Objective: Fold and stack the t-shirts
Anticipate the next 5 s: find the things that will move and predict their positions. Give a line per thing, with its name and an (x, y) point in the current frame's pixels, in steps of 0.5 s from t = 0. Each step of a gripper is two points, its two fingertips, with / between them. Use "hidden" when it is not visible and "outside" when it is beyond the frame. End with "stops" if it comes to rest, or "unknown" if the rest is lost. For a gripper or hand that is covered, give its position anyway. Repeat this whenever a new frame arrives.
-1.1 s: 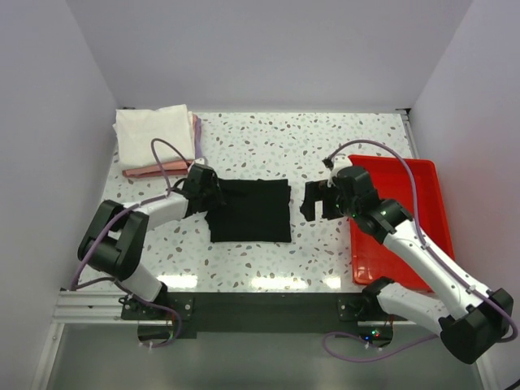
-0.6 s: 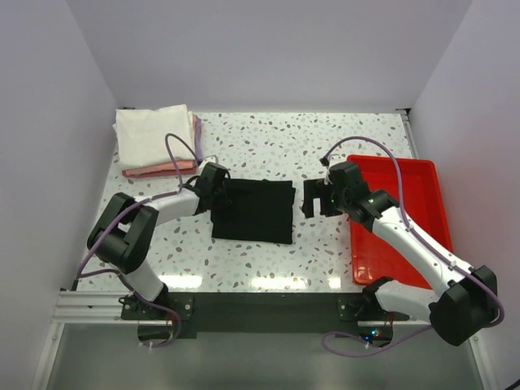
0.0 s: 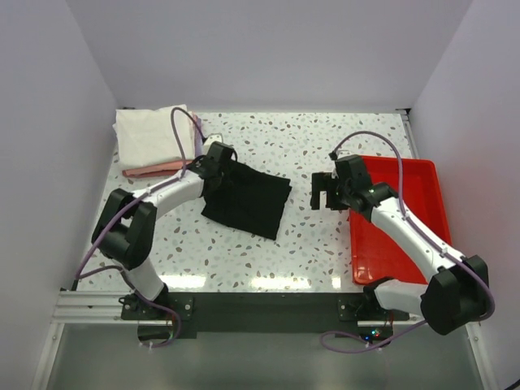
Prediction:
black folded t-shirt: (247, 199) (236, 177) (210, 148) (183, 125) (178, 114) (168, 118) (159, 125) (156, 131) stops
robot's left gripper: (220, 180)/(221, 180) (214, 151)/(215, 152) (192, 125)/(192, 125) (173, 99)/(174, 99) (171, 82)/(172, 82) (147, 90)/(148, 91) (124, 112)/(125, 112) (103, 107)/(131, 102) (149, 129)/(177, 120) (170, 187)/(197, 177) (171, 211)/(197, 200)
robot's right gripper: (312, 203)/(339, 202) (319, 198)/(347, 200) (322, 197)/(350, 199) (322, 198)/(349, 200) (322, 198)/(349, 200) (325, 197)/(353, 199) (329, 196)/(357, 198) (331, 194)/(361, 197) (330, 191)/(359, 193) (327, 202)/(355, 203) (323, 209)/(350, 212)

